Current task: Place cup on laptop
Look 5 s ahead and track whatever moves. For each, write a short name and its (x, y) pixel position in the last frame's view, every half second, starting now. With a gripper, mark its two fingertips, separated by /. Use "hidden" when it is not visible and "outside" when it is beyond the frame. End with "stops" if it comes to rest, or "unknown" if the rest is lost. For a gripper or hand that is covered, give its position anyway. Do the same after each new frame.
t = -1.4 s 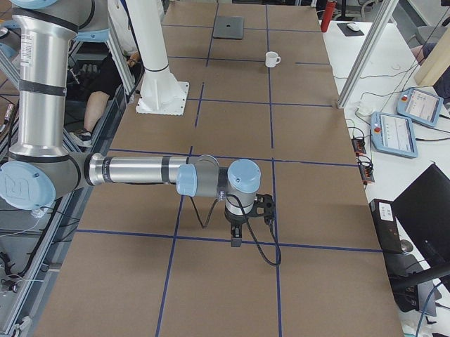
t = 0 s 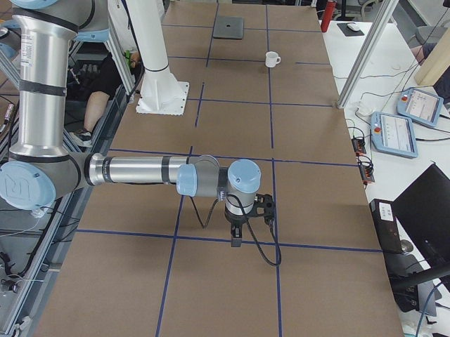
white cup: (272, 60) (272, 60) (272, 60) (272, 60) (272, 60) (272, 57) (273, 53) (262, 41) (244, 26) (234, 21) (229, 19)
right gripper: outside outside (276, 42)/(276, 40) (277, 51)/(277, 49) (278, 61)/(278, 58) (279, 61)/(279, 59) (280, 57)/(280, 55) (269, 44)/(269, 43) (250, 29)/(250, 28) (241, 25)/(241, 23) (236, 22)/(236, 21)

